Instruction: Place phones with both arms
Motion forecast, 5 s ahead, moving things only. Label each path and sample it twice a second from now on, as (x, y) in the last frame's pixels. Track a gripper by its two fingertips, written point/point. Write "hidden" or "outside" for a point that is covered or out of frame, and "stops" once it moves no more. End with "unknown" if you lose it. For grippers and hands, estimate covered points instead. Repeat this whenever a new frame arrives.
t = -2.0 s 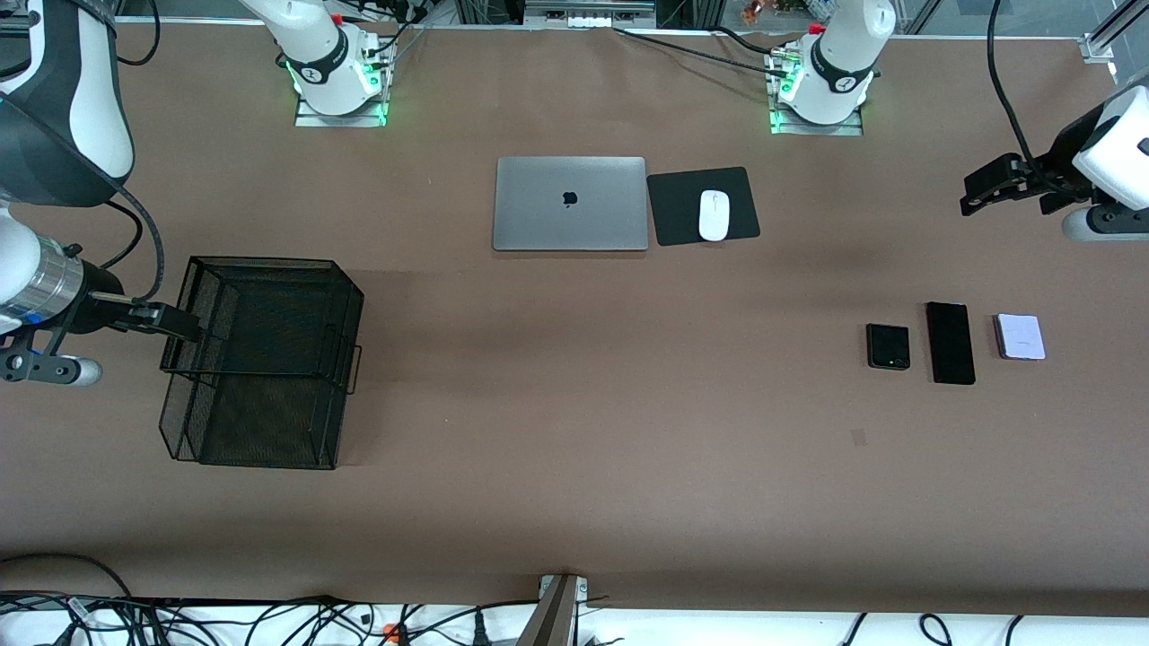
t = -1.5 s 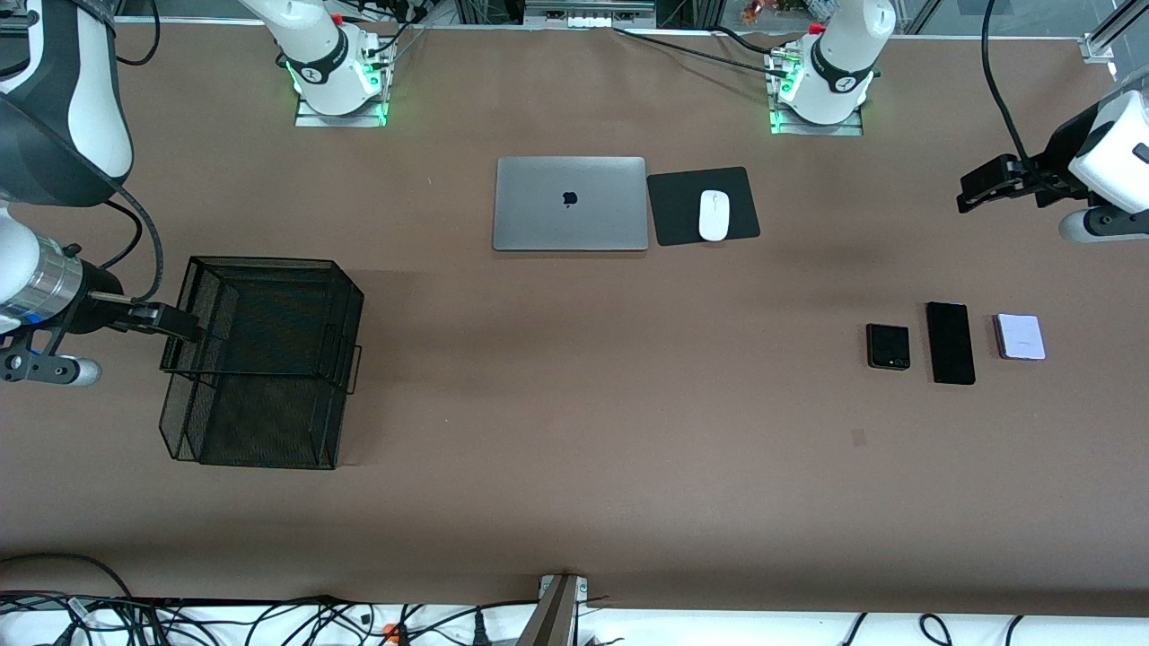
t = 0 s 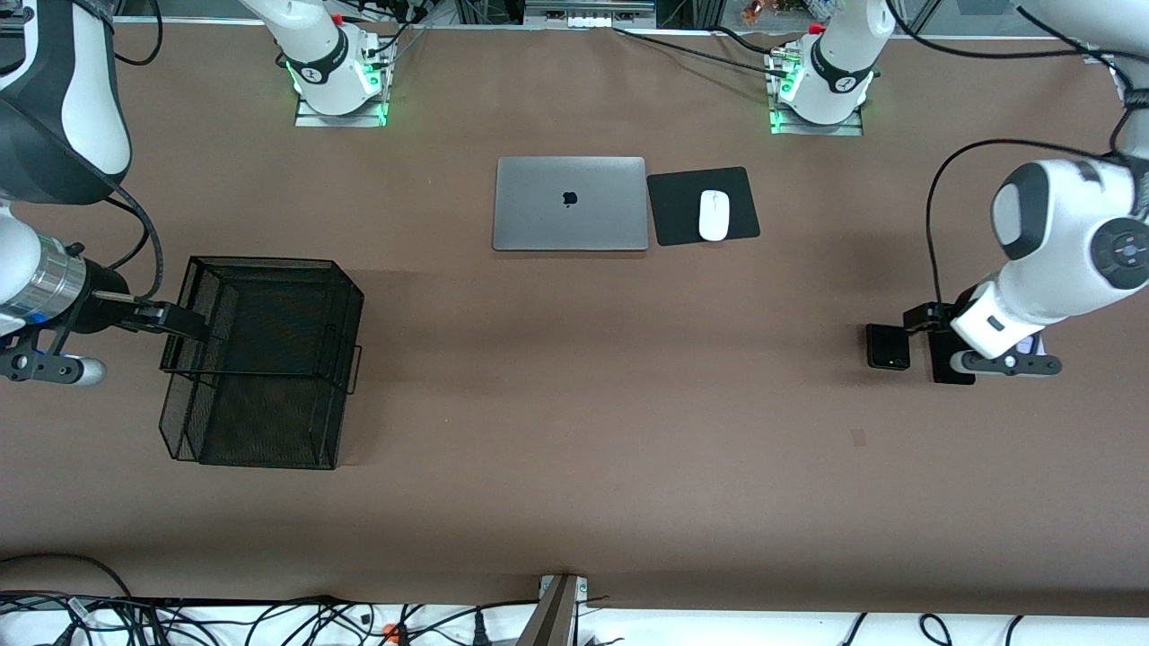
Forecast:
small square black phone: (887, 346) (887, 346) (887, 346) (887, 346) (887, 346) (887, 346) (875, 358) (777, 365) hidden hidden hidden
robot's left gripper: (908, 331)/(963, 335) (878, 352)/(927, 357) (867, 350)/(914, 356) (870, 347)/(917, 352) (868, 348)/(911, 352) (872, 350)/(910, 352) (862, 359)/(901, 359) (756, 370)/(795, 365) (638, 370)/(676, 362) (546, 342)/(585, 342) (512, 329)/(550, 331)

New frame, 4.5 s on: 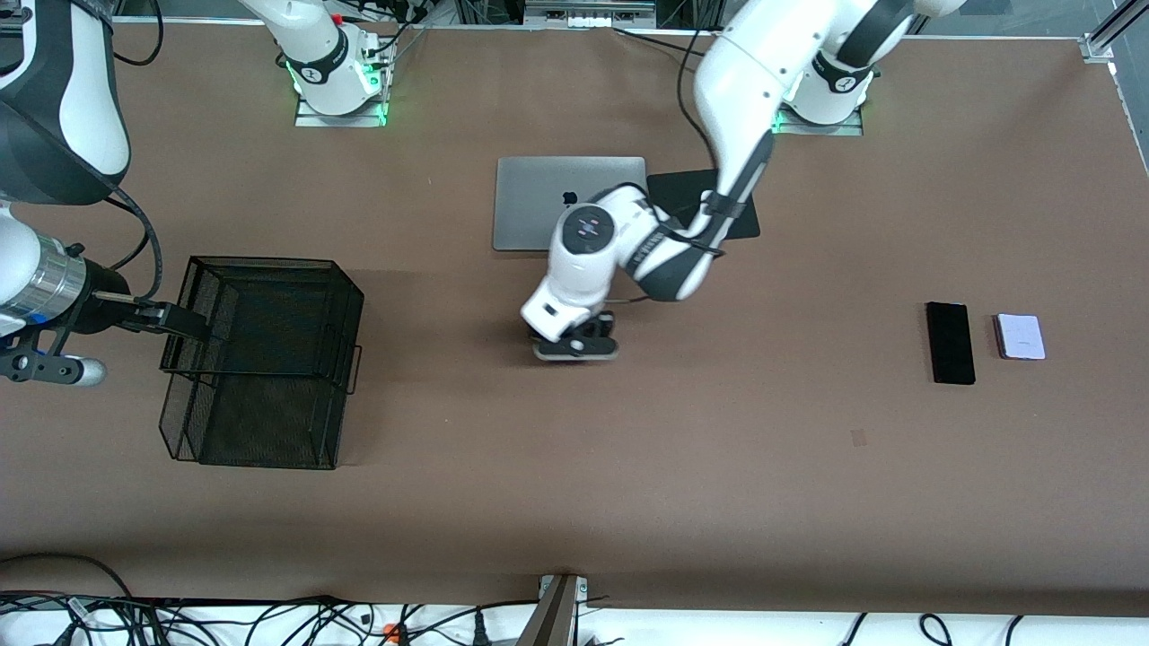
robot's left gripper: (546, 342)/(585, 342) (512, 329)/(550, 331) (514, 343)/(560, 343) (546, 370)/(596, 363) (651, 361)/(700, 357) (787, 363)/(839, 367) (897, 363)/(950, 378) (924, 353)/(974, 363) (929, 344)/(976, 347) stops
robot's right gripper: (144, 327)/(205, 336) (144, 327)/(205, 336) (144, 328)/(205, 337) (147, 329)/(208, 337) (230, 329)/(292, 336) (420, 334)/(475, 344) (504, 334)/(553, 342) stops

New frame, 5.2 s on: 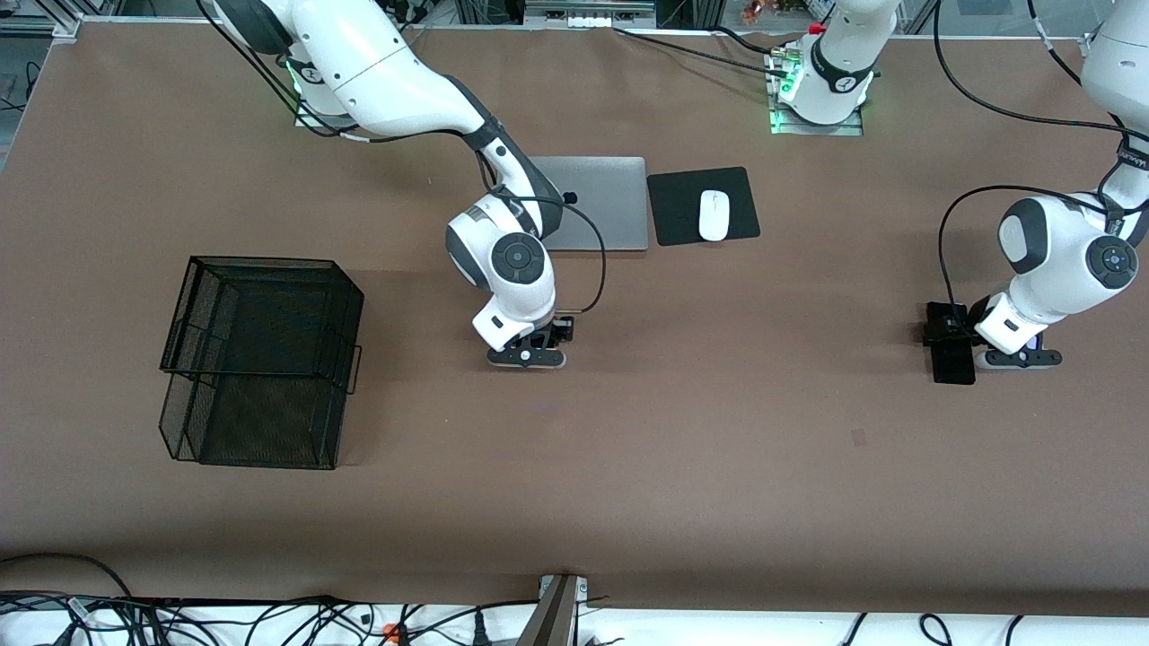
small square black phone: (533, 336) (445, 367) (243, 354) (236, 343) (235, 333) stops
long black smartphone: (950, 343) (950, 343) (950, 343) (951, 348) (951, 353) (855, 356) (751, 359) (665, 343) (581, 326) (533, 317) (532, 319)
robot's left gripper: (927, 341)/(971, 341) (924, 342)/(967, 342) (928, 343)/(965, 342) (929, 343)/(965, 342) (931, 349)/(969, 350) (875, 367)/(916, 366) (735, 361)/(773, 354) (613, 340)/(652, 332) (536, 317)/(575, 315) (512, 314)/(549, 315) (511, 320)/(553, 318)
robot's right gripper: (516, 340)/(554, 342) (407, 376)/(452, 381) (216, 355)/(267, 355) (185, 324)/(232, 323) (211, 321)/(253, 321) (207, 332)/(251, 332) (186, 344)/(240, 345) (164, 348)/(223, 349) stops

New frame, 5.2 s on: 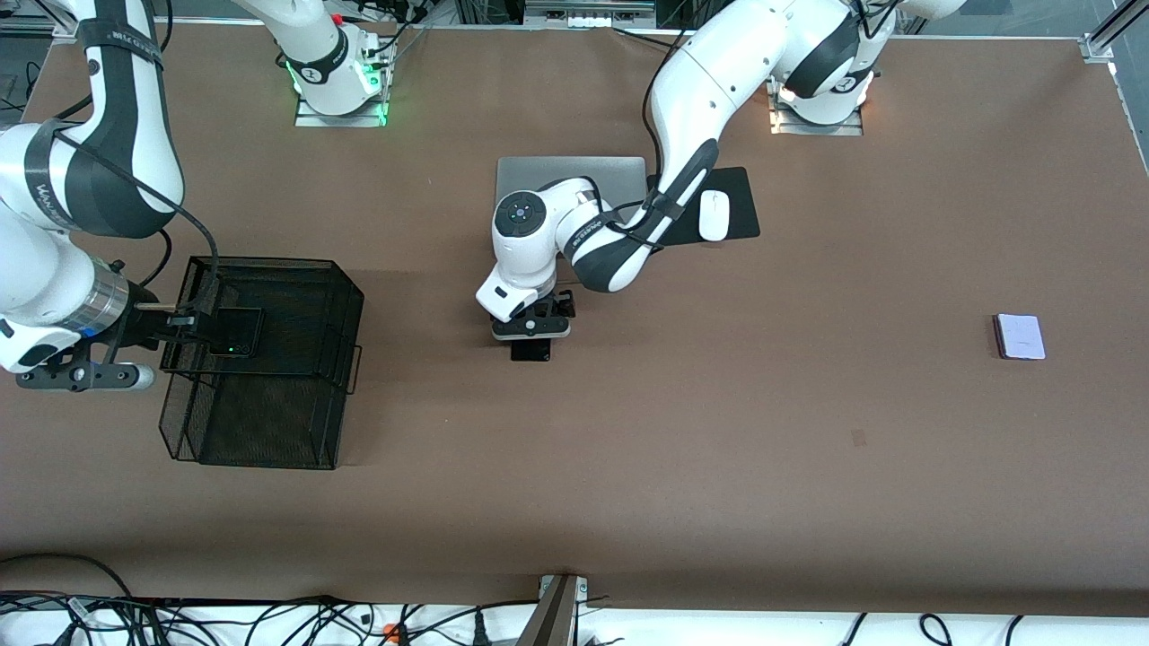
long black smartphone: (531, 319) (531, 319) (531, 319) (531, 319) (531, 319) (531, 319) (531, 319) (531, 319) (481, 334) (396, 358) (308, 385)
robot's left gripper: (510, 324)/(556, 321) (561, 353)/(613, 343) (720, 363)/(775, 357) (868, 363)/(927, 373) (974, 351)/(1033, 368) (1030, 336)/(1087, 349) (1015, 331)/(1066, 338) (1012, 336)/(1060, 340) (1002, 346)/(1047, 346) stops
robot's right gripper: (159, 344)/(222, 345) (174, 340)/(237, 339) (334, 311)/(393, 321) (486, 319)/(536, 326) (500, 323)/(547, 328) (500, 320)/(547, 321) (509, 320)/(554, 320) (509, 318)/(554, 317) (515, 318)/(553, 317) (463, 344)/(505, 347) (289, 378)/(337, 377)

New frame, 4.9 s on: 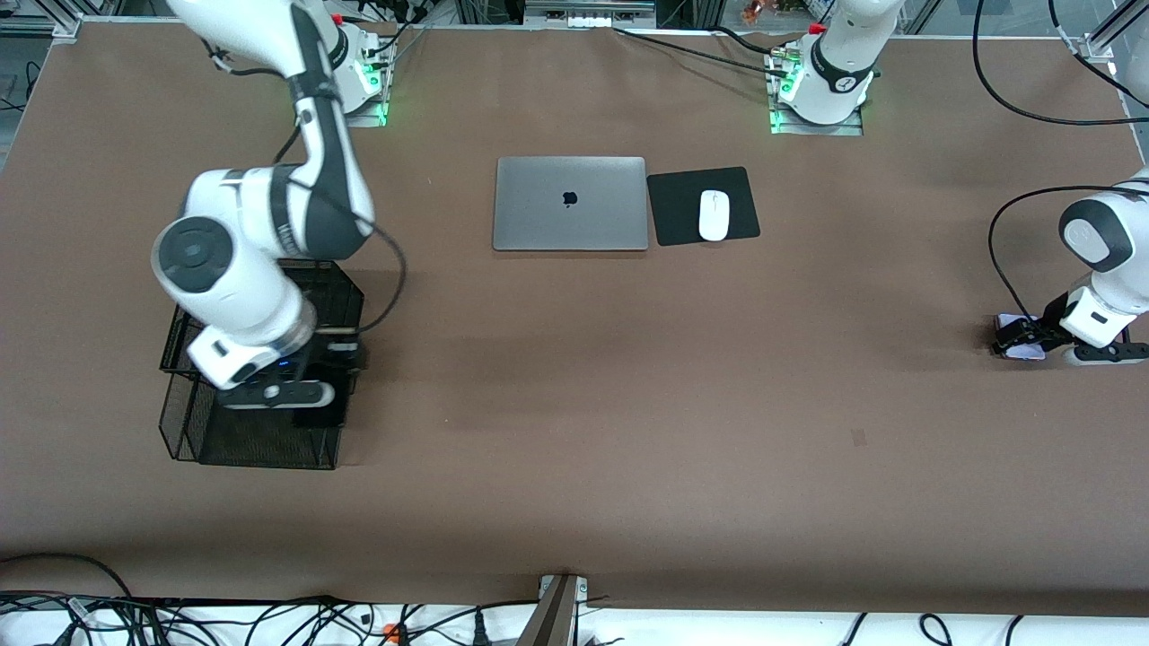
long black smartphone: (323, 379) (249, 422) (241, 435) (257, 427) stops
small lilac phone: (1020, 337) (1020, 337) (1020, 337) (1020, 337) (1020, 337) (1006, 345) (960, 364) (805, 360) (676, 344) (605, 337) hidden
robot's left gripper: (998, 350)/(1042, 347) (1007, 346)/(1051, 343) (1005, 345)/(1048, 341) (999, 344)/(1042, 341) (1001, 346)/(1038, 343) (994, 349)/(1031, 346) (930, 376)/(971, 369) (780, 368)/(821, 358) (654, 352)/(694, 339) (581, 336)/(621, 327) (514, 315)/(554, 313)
robot's right gripper: (303, 373)/(351, 373) (211, 432)/(261, 430) (235, 427)/(281, 425) (236, 417)/(281, 413) (233, 418)/(287, 414) (219, 436)/(275, 431) (183, 400)/(241, 395) (162, 353)/(222, 350) (189, 350)/(250, 348) stops

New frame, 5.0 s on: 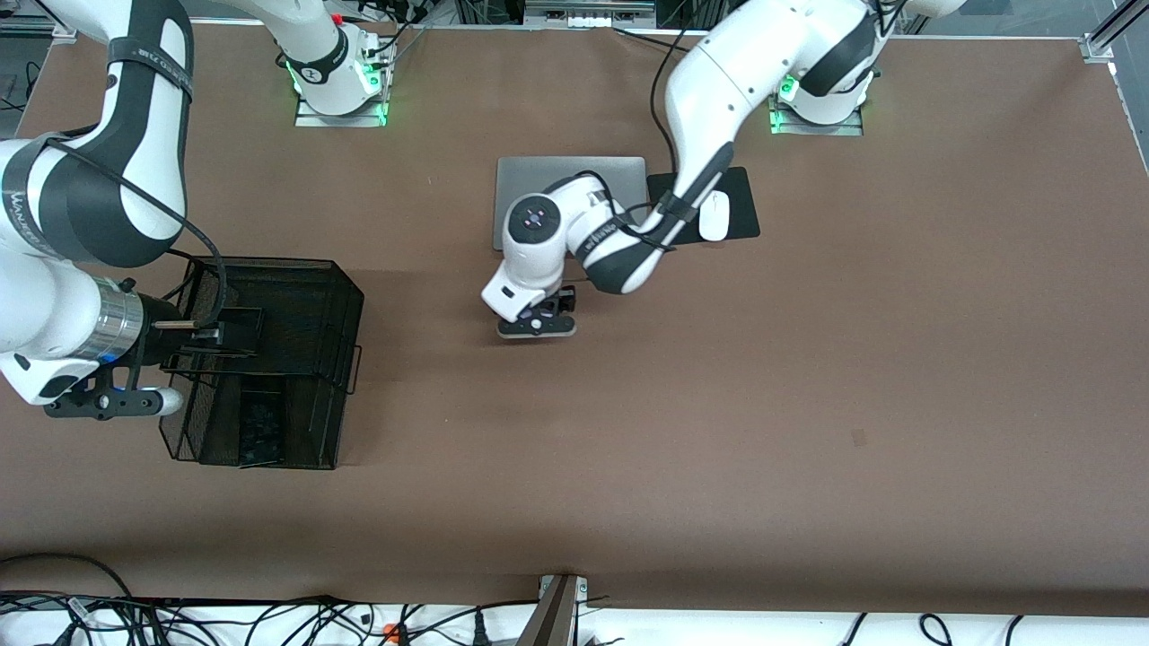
small lilac phone: hidden hidden hidden hidden (524, 312) (524, 312) (524, 312) (524, 312) (524, 312) (517, 316) (501, 325)
robot's left gripper: (513, 315)/(553, 313) (502, 314)/(541, 312) (504, 327)/(549, 322) (548, 369)/(598, 352) (758, 392)/(814, 372) (927, 338)/(996, 328) (929, 268)/(999, 270) (933, 251)/(1004, 254) (935, 250)/(1007, 253) (951, 232)/(1023, 239) (946, 229)/(1017, 237)
robot's right gripper: (194, 349)/(256, 348) (194, 349)/(256, 348) (194, 349)/(256, 347) (197, 344)/(258, 344) (333, 327)/(394, 336) (459, 322)/(511, 324) (496, 333)/(542, 331) (497, 329)/(543, 323) (502, 324)/(547, 317) (504, 319)/(542, 314) (434, 345)/(478, 343)

